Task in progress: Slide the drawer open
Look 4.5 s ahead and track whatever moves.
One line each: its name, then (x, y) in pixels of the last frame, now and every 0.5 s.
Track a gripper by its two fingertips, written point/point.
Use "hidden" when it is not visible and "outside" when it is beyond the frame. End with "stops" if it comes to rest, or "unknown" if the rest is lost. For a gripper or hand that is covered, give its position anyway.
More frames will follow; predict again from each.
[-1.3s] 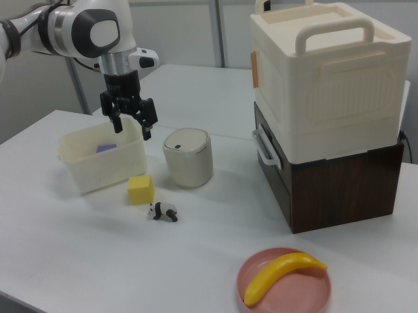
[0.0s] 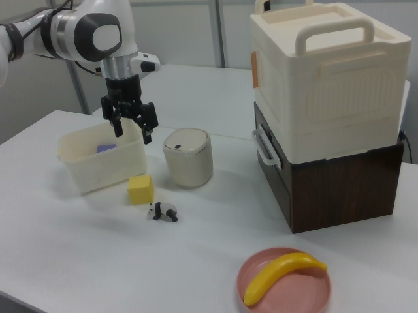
dark wooden drawer with white handle: (300, 150) (300, 150) (300, 150) (300, 150) (299, 150) (297, 151) (295, 151) (280, 154) (265, 156) (253, 158)
gripper: (148, 144)/(122, 137) (148, 147)/(121, 141) (159, 143)/(129, 140) (217, 146)/(189, 150) (248, 143)/(222, 148) (269, 149)/(244, 154) (259, 153)/(234, 158) (219, 154)/(193, 158) (192, 136)/(165, 141) (158, 135)/(131, 133)

